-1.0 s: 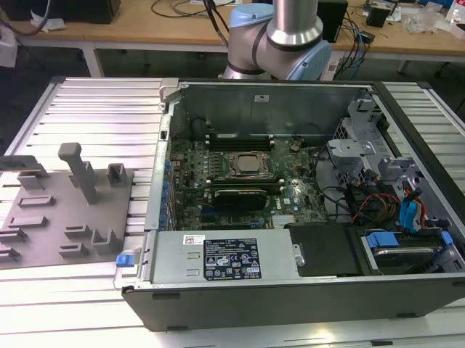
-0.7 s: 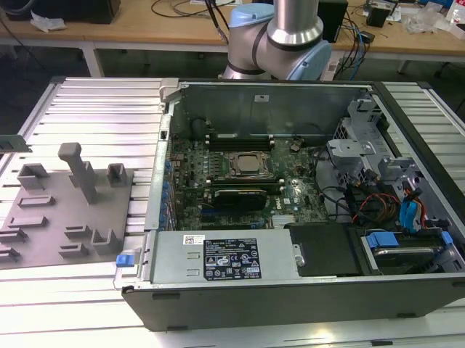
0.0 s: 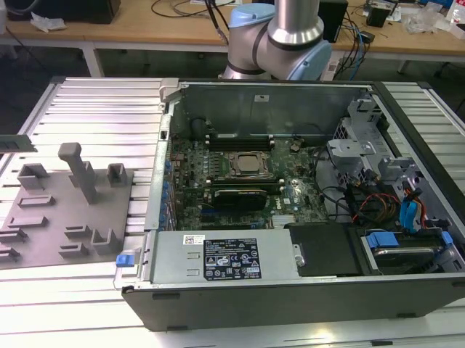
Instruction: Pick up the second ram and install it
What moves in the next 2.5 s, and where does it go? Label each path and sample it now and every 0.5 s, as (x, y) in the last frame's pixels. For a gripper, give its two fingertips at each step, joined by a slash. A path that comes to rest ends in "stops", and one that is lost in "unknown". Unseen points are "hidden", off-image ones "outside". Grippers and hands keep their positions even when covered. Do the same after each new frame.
green RAM stick: (0, 144) (0, 143) (10, 142) (32, 140) (54, 139) (76, 138)
robot gripper: outside outside (10, 145)/(12, 141) (32, 144)/(34, 140) (54, 143)/(56, 138) (76, 142)/(78, 137)

